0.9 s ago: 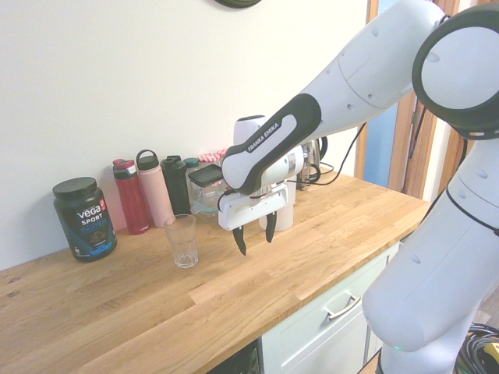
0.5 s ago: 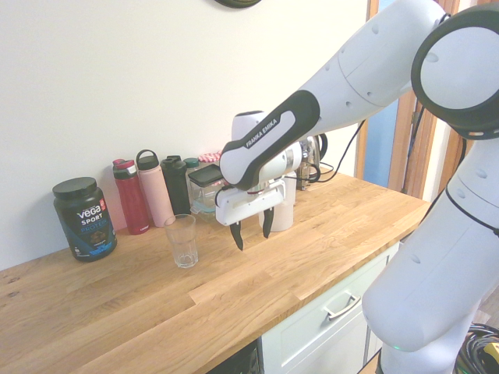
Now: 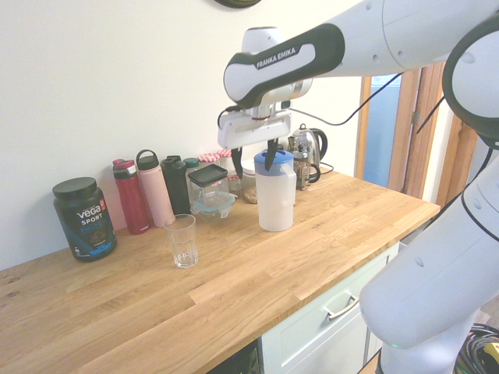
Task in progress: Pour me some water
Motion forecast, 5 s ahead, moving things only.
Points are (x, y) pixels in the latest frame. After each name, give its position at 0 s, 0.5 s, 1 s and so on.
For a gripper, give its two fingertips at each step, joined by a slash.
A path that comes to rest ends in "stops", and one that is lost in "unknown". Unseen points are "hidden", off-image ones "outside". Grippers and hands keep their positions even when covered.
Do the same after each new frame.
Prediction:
translucent pitcher with blue lid: (275, 192) (275, 192) (275, 192) (275, 192) (275, 192) (274, 192) (273, 192) (274, 180) (238, 163) (223, 178) (221, 194)
robot gripper: (241, 178)/(267, 171) (277, 159)/(303, 155) (277, 174)/(303, 169) (275, 184)/(299, 179) (279, 184)/(295, 180) (281, 185)/(293, 181) (284, 185)/(292, 183) (281, 169)/(290, 166) (253, 148)/(260, 146) (243, 160)/(246, 157) (238, 174)/(241, 170)

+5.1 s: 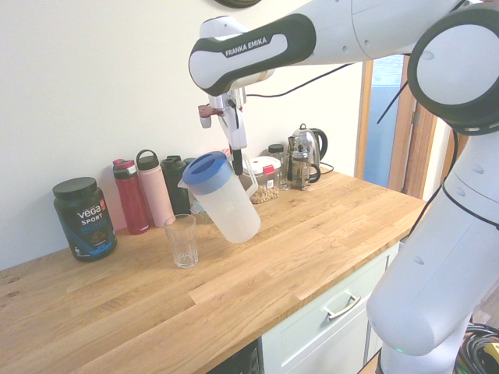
translucent pitcher with blue lid: (221, 196) (222, 197) (223, 197) (225, 192) (221, 192) (220, 193) (219, 181) (227, 166) (239, 161) (252, 165) (264, 179)
robot gripper: (238, 175)/(240, 172) (234, 177)/(236, 173) (230, 177)/(232, 174) (229, 174)/(232, 171) (225, 174)/(228, 171) (223, 174)/(227, 171) (227, 162)/(231, 159) (239, 147)/(244, 144) (253, 146)/(259, 143) (267, 155)/(273, 153) (276, 171)/(283, 168)

